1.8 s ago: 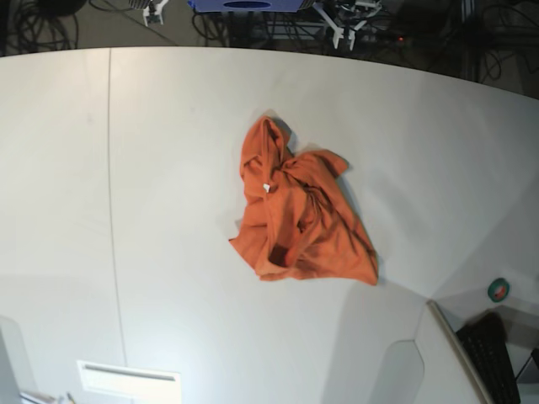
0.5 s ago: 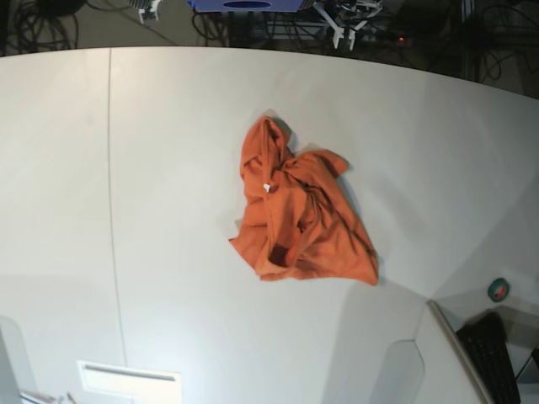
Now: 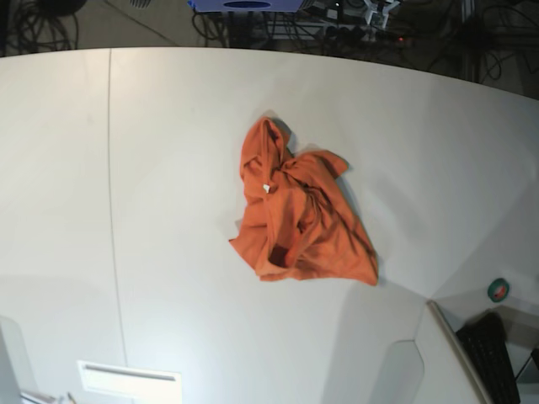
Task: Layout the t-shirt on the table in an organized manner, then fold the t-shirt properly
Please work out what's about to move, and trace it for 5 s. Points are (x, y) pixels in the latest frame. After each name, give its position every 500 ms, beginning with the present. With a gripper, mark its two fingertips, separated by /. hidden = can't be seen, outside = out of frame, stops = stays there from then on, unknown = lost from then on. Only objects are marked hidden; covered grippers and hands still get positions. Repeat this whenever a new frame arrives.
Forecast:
orange t-shirt: (298, 215) (298, 215) (298, 215) (298, 215) (298, 215) (298, 215) (298, 215) (299, 215) (297, 219) (278, 235) (263, 244)
robot's left gripper: outside (383, 1)/(383, 1) (438, 89)/(437, 89) (497, 127)/(484, 131) (529, 115)/(517, 122) (537, 116)/(507, 133) (536, 108)/(507, 125) (535, 108)/(506, 126) (535, 110)/(508, 129) outside/(516, 138) outside/(518, 150)
robot's right gripper: outside outside (148, 107)/(147, 107) (227, 258)/(194, 264) (272, 259)/(241, 265) (297, 279)/(266, 280) (286, 275)/(258, 266) (274, 266)/(251, 258) (271, 307)/(269, 307) outside (280, 132)/(279, 132)

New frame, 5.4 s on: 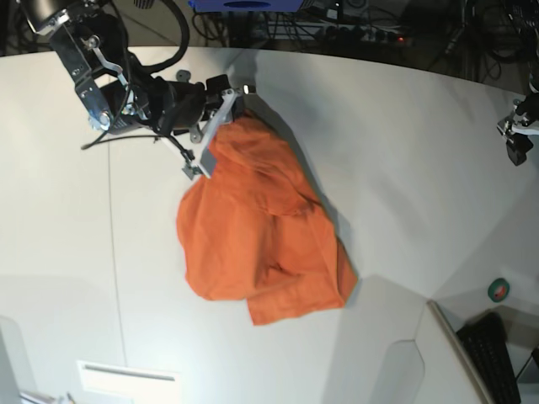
orange t-shirt: (262, 228) (260, 219) (260, 219) (260, 219) (260, 218) (260, 218) (260, 217) (247, 239) (213, 297) (179, 355) (204, 278)
robot's left gripper: outside/(518, 159) outside/(519, 157) outside/(515, 146) outside/(515, 146) (501, 168)/(472, 183) (401, 257)/(364, 275) (363, 256)/(324, 274) (340, 258)/(339, 258) (314, 348)/(313, 349) outside (269, 219)/(268, 219)
robot's right gripper: (242, 113)/(226, 116) (237, 169)/(204, 177) (258, 211)/(227, 222) (261, 194)/(241, 202) (247, 182)/(246, 182) (258, 169)/(257, 170) (262, 170)/(261, 170) (262, 157)/(262, 158) (197, 276)/(195, 276) outside (134, 204)/(133, 204)

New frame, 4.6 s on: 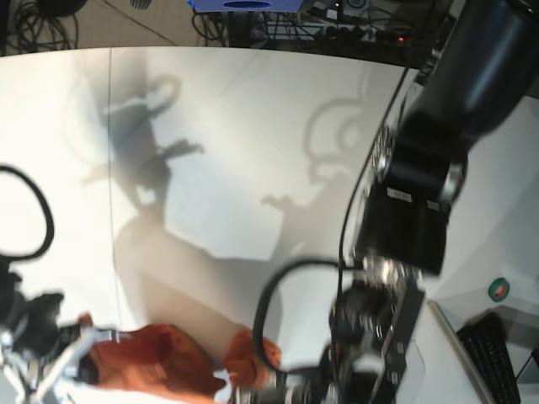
orange t-shirt: (173, 366) (212, 256) (206, 239) (200, 231) (208, 226) (215, 220) (214, 212) (212, 208) (198, 183) (178, 164) (178, 164)
robot's left gripper: outside (272, 199)/(271, 200) (296, 151)/(257, 156) (304, 239)/(277, 244) (325, 233)/(325, 233) (332, 198)/(332, 198) (445, 175)/(445, 175) outside outside stops
robot's right gripper: (93, 398)/(91, 398) (134, 190)/(133, 190) (145, 130)/(144, 130) (145, 125)/(123, 126) (105, 191)/(105, 190) (125, 150)/(124, 150) (154, 246)/(154, 246) (215, 221)/(215, 221) (189, 160)/(189, 160) (209, 219)/(209, 219) (242, 248)/(214, 253)

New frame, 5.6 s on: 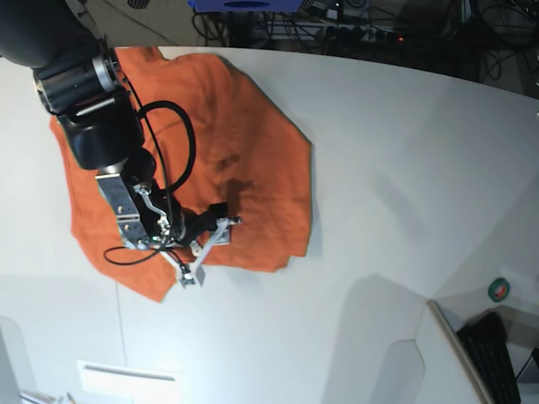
orange t-shirt: (178, 164) (178, 164) (178, 164) (178, 164) (178, 164) (178, 164) (179, 163) (179, 171) (198, 172) (200, 167) (200, 167)
robot's left gripper: outside outside outside outside outside outside outside outside outside outside (427, 179)/(427, 179)
robot's right gripper: (226, 238)/(198, 240) (231, 239)/(217, 240) (232, 240)/(232, 240) (232, 245)/(208, 246) (227, 239)/(204, 240) (220, 235)/(211, 235) (219, 234)/(219, 234) (262, 244)/(261, 245) (383, 165)/(382, 166) (391, 162)/(377, 186) (167, 185)/(166, 185)

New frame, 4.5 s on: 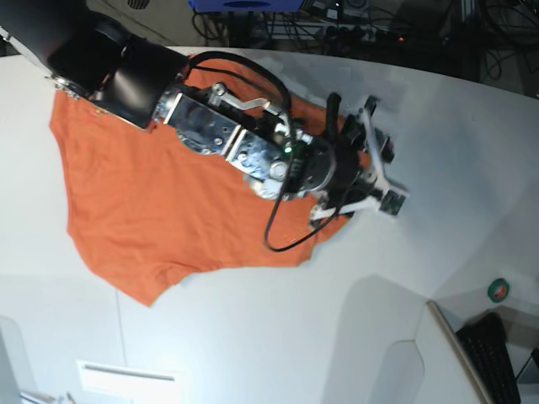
orange t-shirt: (200, 167) (200, 167) (203, 174) (211, 231) (207, 230) (203, 230) stops
robot's left gripper: outside (427, 179)/(427, 179) (326, 183)/(326, 184) (359, 241)/(359, 241) (429, 229)/(426, 232) (449, 169)/(425, 194) (407, 195)/(386, 219) (389, 200)/(372, 216) (379, 200)/(378, 201) stops
robot's right gripper: (391, 162)/(377, 186) (167, 185)/(166, 185) (116, 153)/(116, 154) (104, 218)/(104, 218) (63, 223)/(62, 223) (58, 198)/(36, 185) (61, 179)/(39, 167) (47, 179)/(26, 165) (43, 160)/(38, 157) (92, 138)/(91, 138) (79, 133)/(78, 133)

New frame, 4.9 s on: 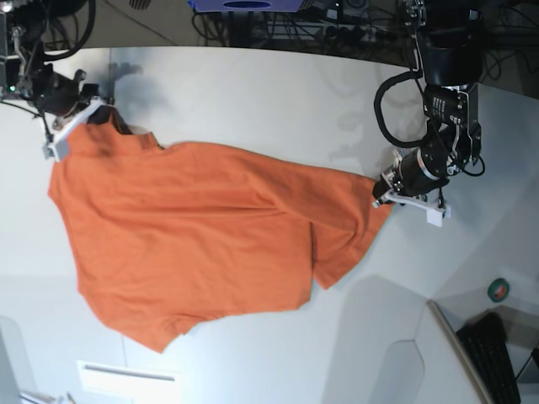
orange t-shirt: (200, 227) (202, 226) (204, 226) (205, 226) (205, 226) (205, 226) (205, 226) (205, 226) (203, 218) (185, 291) (168, 364)
robot's left gripper: (379, 199)/(378, 200) (384, 196)/(384, 197) (390, 196)/(389, 197) (390, 196)/(389, 197) (390, 196)/(389, 197) (390, 195)/(389, 196) (391, 196)/(390, 197) (391, 197)/(390, 197) (393, 196)/(392, 197) (371, 298)/(370, 299) outside
robot's right gripper: (101, 124)/(101, 124) (87, 126)/(68, 112) (111, 127)/(92, 116) (99, 123)/(86, 114) (103, 132)/(91, 122) (91, 115)/(79, 105) (96, 126)/(86, 115) (95, 127)/(93, 124) (83, 115)/(83, 115) (14, 274)/(13, 274) outside

